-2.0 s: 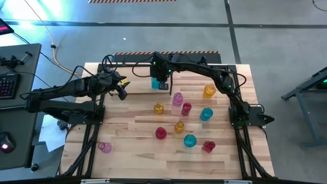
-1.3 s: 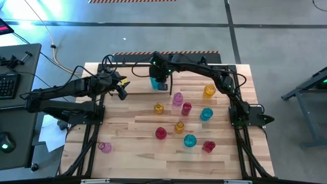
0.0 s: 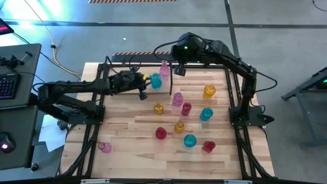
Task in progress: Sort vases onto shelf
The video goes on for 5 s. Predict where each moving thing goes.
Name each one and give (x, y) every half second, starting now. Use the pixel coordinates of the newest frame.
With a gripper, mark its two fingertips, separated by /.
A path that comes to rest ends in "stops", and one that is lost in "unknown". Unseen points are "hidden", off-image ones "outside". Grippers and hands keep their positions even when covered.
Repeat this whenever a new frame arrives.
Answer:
teal glass vase: (156, 81) (156, 81) (156, 81) (156, 80) (156, 80) (156, 80) (153, 79) (150, 79) stops
robot's left gripper: (152, 79)/(153, 81) (154, 70)/(154, 71) (163, 71)/(163, 71) (164, 74)/(164, 74) (165, 75)/(165, 75) (162, 76)/(162, 76) (160, 77)/(160, 77) (158, 77)/(158, 77) (166, 75)/(166, 75) (163, 72)/(163, 72) (161, 74)/(161, 74)

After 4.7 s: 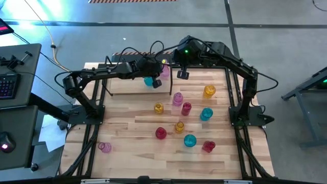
teal glass vase: (149, 79) (148, 79) (146, 78) (144, 78) (143, 77) (142, 77) (142, 77) (141, 77) (140, 77) stops
robot's left gripper: (163, 72)/(163, 72) (159, 75)/(159, 75) (157, 75)/(157, 75) (153, 77)/(153, 77) (152, 76)/(152, 76) (152, 75)/(152, 75) (150, 74)/(150, 74) (148, 75)/(148, 75) (145, 75)/(145, 75) (150, 73)/(150, 73) (152, 70)/(152, 70)

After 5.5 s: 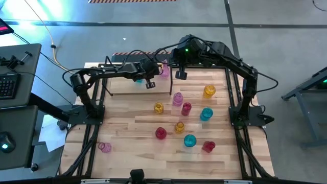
teal glass vase: (138, 75) (137, 75) (135, 75) (133, 75) (132, 75) (131, 75) hidden hidden hidden hidden (120, 75)
robot's left gripper: (152, 72)/(152, 72) (146, 74)/(146, 74) (143, 74)/(143, 74) (140, 75)/(140, 75) (140, 74)/(140, 74) (147, 77)/(147, 77) (150, 77)/(150, 77) (145, 77)/(145, 77) (140, 78)/(140, 78) (135, 77)/(135, 77) (138, 74)/(138, 74)

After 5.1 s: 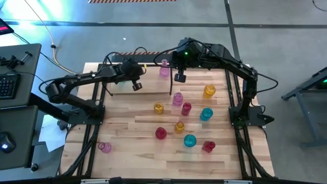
robot's left gripper: (141, 75)/(141, 75) (135, 82)/(135, 82) (119, 89)/(120, 91) (118, 95)/(119, 97) (122, 94)/(123, 97) (131, 98)/(131, 101) (136, 100)/(136, 103) (138, 102)/(138, 105) stops
robot's right gripper: (171, 62)/(171, 62) (165, 80)/(165, 80) (167, 103)/(167, 98) (159, 106)/(159, 100) (160, 108)/(160, 102) (161, 112)/(161, 106) (163, 127)/(163, 122) (162, 130)/(163, 124) (161, 132)/(162, 126) (161, 130)/(161, 126) (161, 130)/(161, 130)

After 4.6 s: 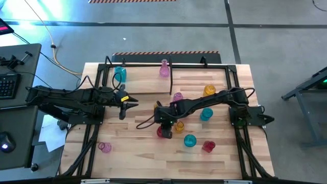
round red glass vase: (162, 132) (158, 131) (155, 118) (151, 85) (149, 84) (154, 85) (154, 85) (154, 85) (152, 85) (145, 84) (148, 84)
robot's left gripper: (138, 102)/(138, 105) (138, 102)/(138, 105) (134, 98)/(134, 101) (130, 97)/(130, 100) (130, 96)/(130, 99) (130, 94)/(131, 97) stops
robot's right gripper: (161, 129)/(161, 127) (161, 131)/(161, 131) (155, 121)/(155, 121) (152, 79)/(152, 79) (151, 81)/(151, 81) (156, 81)/(156, 81) (154, 84)/(154, 84) (155, 81)/(155, 81) (154, 82)/(154, 82) (147, 79)/(147, 79) (150, 81)/(150, 81)

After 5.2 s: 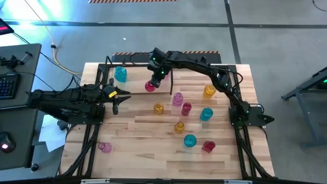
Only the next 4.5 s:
robot's left gripper: (130, 93)/(131, 96) (130, 93)/(131, 96) (130, 93)/(131, 97) (130, 94)/(131, 97) (130, 94)/(131, 97) (143, 96)/(144, 99) (149, 97)/(149, 99) (152, 95)/(152, 95) (153, 91)/(153, 91) (152, 84)/(152, 84)
robot's right gripper: (152, 82)/(152, 82) (154, 84)/(154, 84) (152, 83)/(152, 83) (149, 82)/(150, 81) (145, 75)/(146, 73) (153, 57)/(153, 57) (159, 56)/(159, 56) stops

